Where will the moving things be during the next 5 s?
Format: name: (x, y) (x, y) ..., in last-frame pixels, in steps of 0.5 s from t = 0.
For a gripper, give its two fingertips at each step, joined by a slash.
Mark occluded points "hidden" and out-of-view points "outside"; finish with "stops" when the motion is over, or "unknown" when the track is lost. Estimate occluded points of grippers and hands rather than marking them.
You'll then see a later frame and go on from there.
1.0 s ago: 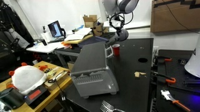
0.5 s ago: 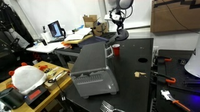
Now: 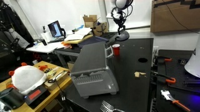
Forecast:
silver kettle with black handle: (122, 35) (123, 36) (122, 38) (122, 38) (122, 38) (122, 39) stops
gripper: (121, 28)/(120, 27) (122, 29)/(121, 29) (122, 32)/(121, 31) (122, 32)/(120, 32) (122, 32)/(120, 32) (122, 34)/(121, 33) (122, 34)/(120, 34) (123, 33)/(118, 32) (123, 31)/(117, 30) (122, 28)/(115, 28) (123, 26)/(115, 26)

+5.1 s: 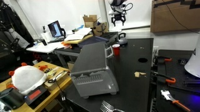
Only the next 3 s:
gripper: (123, 26)/(115, 26) (124, 25)/(116, 27) (126, 26)/(117, 28) (128, 25)/(120, 28) (129, 23)/(122, 26) (130, 21)/(124, 25) (130, 21)/(126, 24)

